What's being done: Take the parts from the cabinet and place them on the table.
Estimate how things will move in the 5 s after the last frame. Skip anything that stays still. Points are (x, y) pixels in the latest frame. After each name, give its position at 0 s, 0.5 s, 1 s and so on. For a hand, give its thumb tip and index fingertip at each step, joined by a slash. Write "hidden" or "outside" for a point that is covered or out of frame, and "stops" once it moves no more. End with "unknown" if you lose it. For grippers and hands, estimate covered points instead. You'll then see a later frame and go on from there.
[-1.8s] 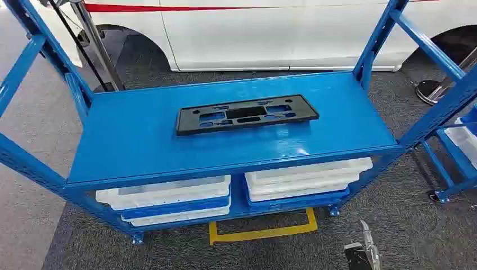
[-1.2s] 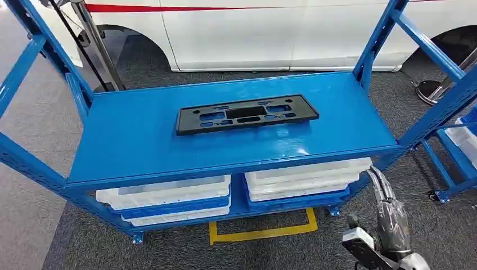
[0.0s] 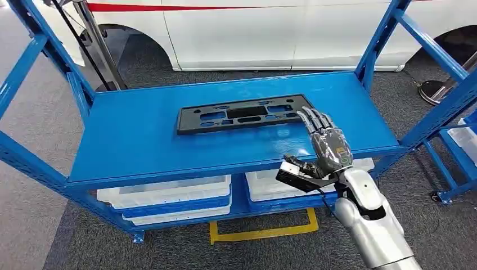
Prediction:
black license plate holder: (246, 114) (246, 114) (227, 117) (230, 122) (220, 129) (227, 134) (221, 141) (230, 148) stops
right robot hand: (285, 157)/(297, 112) (282, 159)/(293, 113) (283, 160)/(294, 117) (279, 160)/(290, 118) (277, 164)/(287, 120) (267, 165)/(274, 121) (259, 163)/(267, 119) (246, 175)/(244, 126) (242, 178)/(233, 130) (243, 177)/(229, 133) (255, 171)/(244, 129)

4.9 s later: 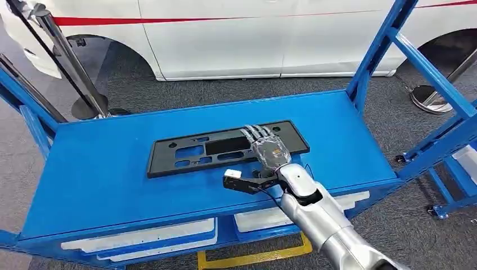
black license plate holder: (227, 148) (227, 148) (227, 146) (226, 142) (226, 141) (223, 135) (213, 116) (218, 113) (219, 116) stops
right robot hand: (253, 172)/(241, 130) (263, 164)/(259, 127) (269, 159)/(268, 129) (272, 154)/(271, 135) (273, 154)/(271, 136) (272, 152)/(270, 134) (278, 144)/(272, 122) (287, 144)/(280, 119) (288, 147)/(281, 122) stops

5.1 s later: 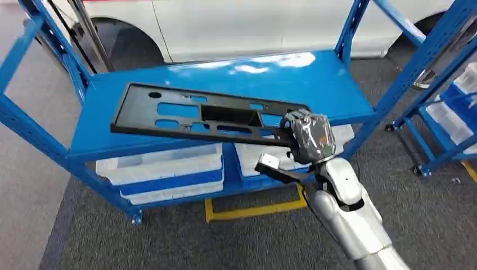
black license plate holder: (219, 117) (227, 126) (229, 134) (230, 141) (235, 142) (238, 141) (240, 142) (242, 143) (243, 143) (242, 142) (245, 144)
right robot hand: (289, 148)/(282, 123) (296, 156)/(288, 131) (298, 164)/(291, 138) (299, 170)/(292, 143) (303, 172)/(297, 147) (307, 172)/(300, 148) (309, 173)/(303, 148) (311, 174)/(305, 148) (313, 174)/(307, 148) (312, 172)/(306, 145) (315, 174)/(310, 148)

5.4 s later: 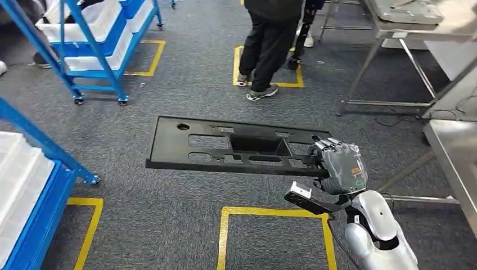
black license plate holder: (245, 146) (273, 135) (297, 125) (305, 123) (315, 121) (324, 118) (327, 118) (326, 117) (319, 116) (318, 118) (317, 120)
right robot hand: (315, 176)/(309, 150) (334, 162)/(328, 135) (351, 150)/(344, 123) (356, 149)/(349, 121) (365, 149)/(358, 120) (373, 148)/(367, 119) (377, 148)/(371, 119) (376, 147)/(371, 118) (372, 146)/(366, 117) (371, 148)/(365, 119) (370, 150)/(364, 121)

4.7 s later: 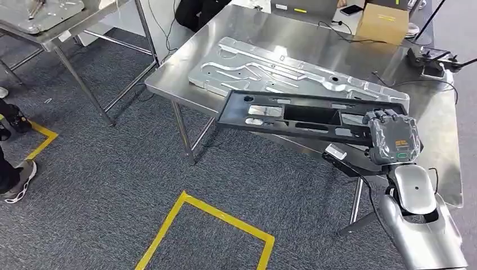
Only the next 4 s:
black license plate holder: (317, 119) (316, 121) (317, 122) (318, 118) (323, 115) (331, 114) (326, 123) (321, 131) (317, 138)
right robot hand: (370, 149)/(364, 120) (370, 150)/(364, 121) (370, 151)/(364, 122) (373, 148)/(367, 119) (378, 147)/(373, 119) (383, 147)/(379, 122) (372, 151)/(368, 124) (361, 156)/(356, 126) (353, 160)/(347, 127)

